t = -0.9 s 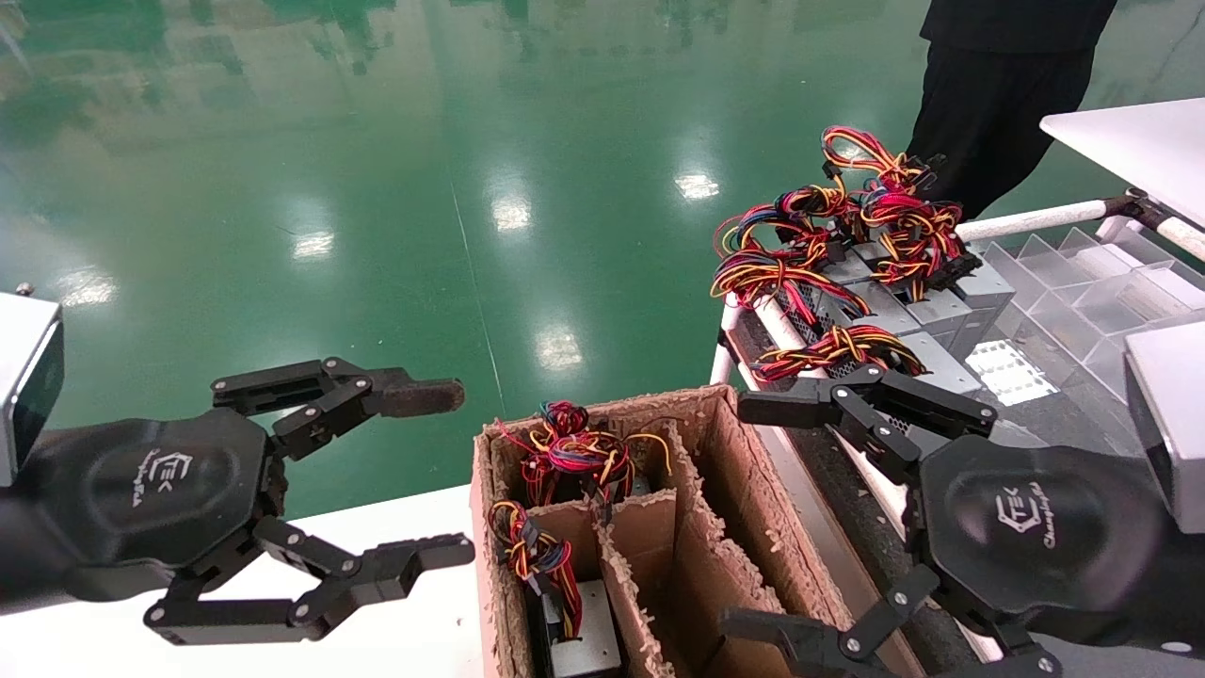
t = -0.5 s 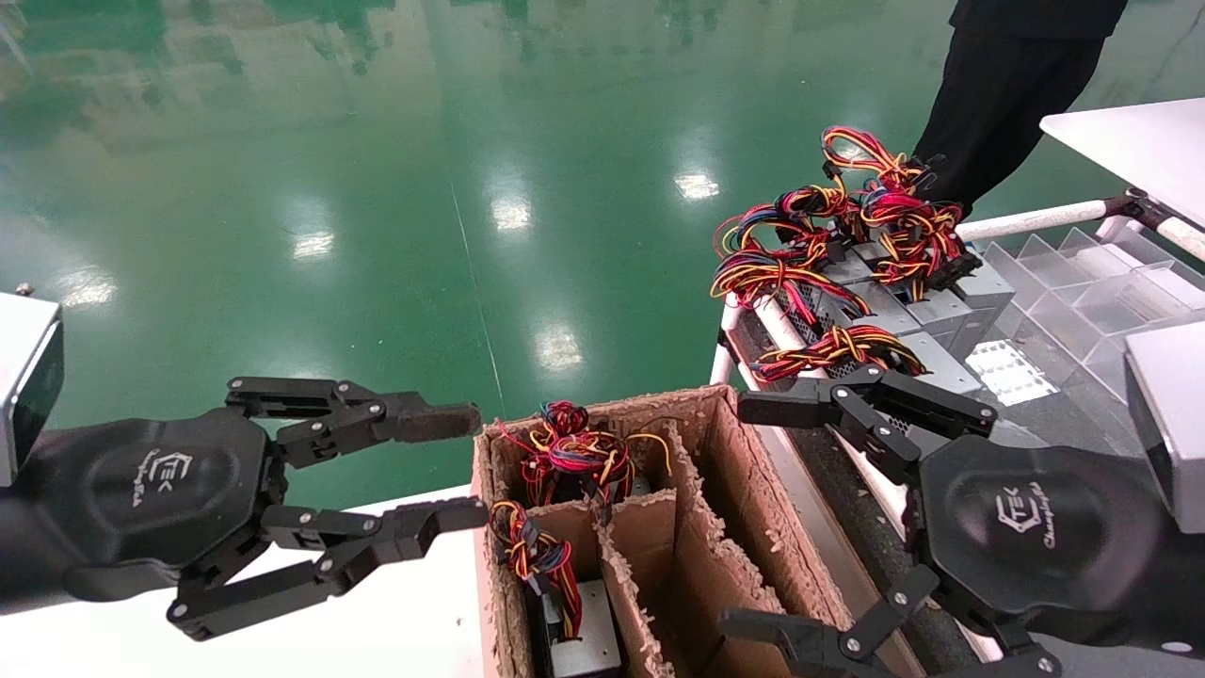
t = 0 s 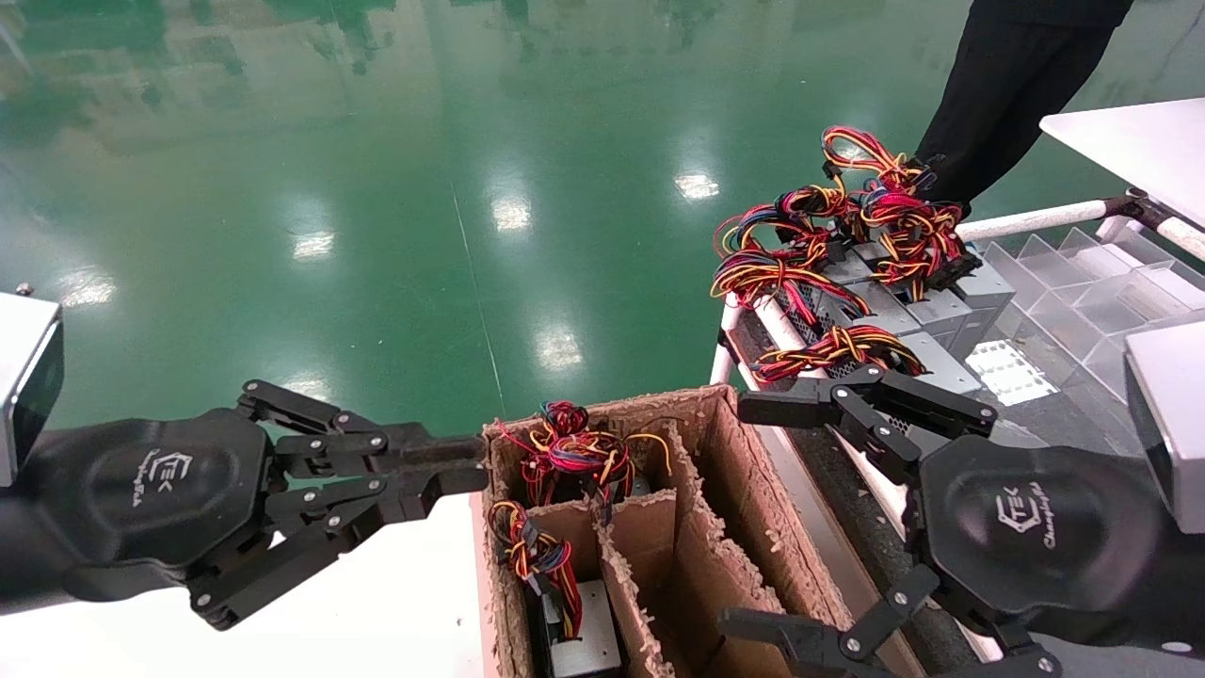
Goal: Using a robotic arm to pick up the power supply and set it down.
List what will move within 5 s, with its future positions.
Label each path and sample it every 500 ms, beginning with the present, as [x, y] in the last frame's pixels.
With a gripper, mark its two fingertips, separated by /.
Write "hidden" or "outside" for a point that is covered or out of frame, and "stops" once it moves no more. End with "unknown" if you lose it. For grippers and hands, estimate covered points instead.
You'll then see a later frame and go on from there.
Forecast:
grey power supply with bundled cables: [569, 614] [569, 614] [569, 614] [569, 614] [569, 614] [569, 614] [568, 608] [566, 600] [565, 593] [584, 516] [635, 437]
robot's left gripper: [487, 482]/[486, 439] [488, 465]/[488, 455] [487, 477]/[486, 444] [478, 517]/[475, 411] [457, 557]/[457, 385] [448, 571]/[449, 377] stops
robot's right gripper: [727, 617]/[737, 447] [726, 617]/[736, 447] [701, 636]/[713, 468] [655, 628]/[677, 502] [591, 641]/[607, 529] [549, 631]/[564, 523] [534, 618]/[546, 530] [521, 589]/[529, 542] [520, 558]/[524, 537] [548, 452]/[554, 434] [636, 296]/[644, 278]

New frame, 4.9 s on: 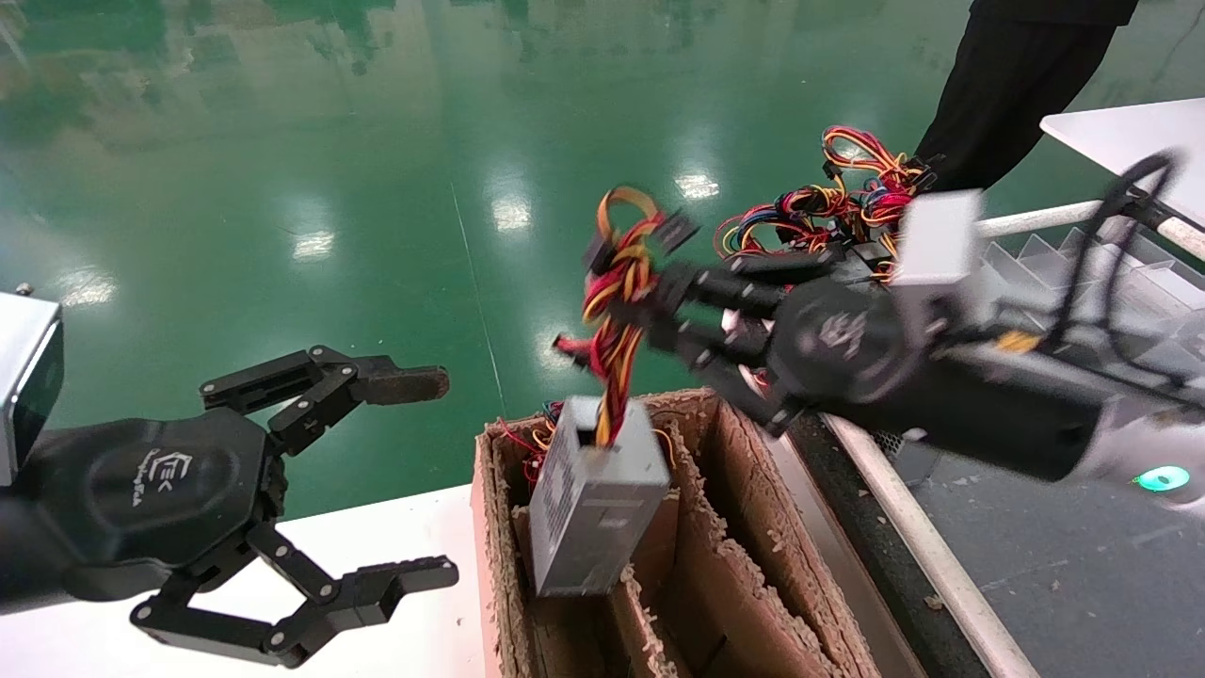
grey power supply with bundled cables: [602, 441] [764, 420] [926, 400] [1034, 412] [1084, 438] [1055, 399] [1000, 373] [972, 360] [977, 369] [968, 384] [960, 392]
robot's right gripper: [611, 331]/[619, 313] [796, 161]/[805, 141] [1000, 191]/[1010, 173] [1124, 268]/[1135, 254] [1193, 293]/outside [1150, 284]/[1163, 273] [1044, 256]/[1055, 245] [985, 252]/[995, 242] [970, 257]/[982, 246] [979, 268]/[1005, 241] [981, 258]/[1027, 207]

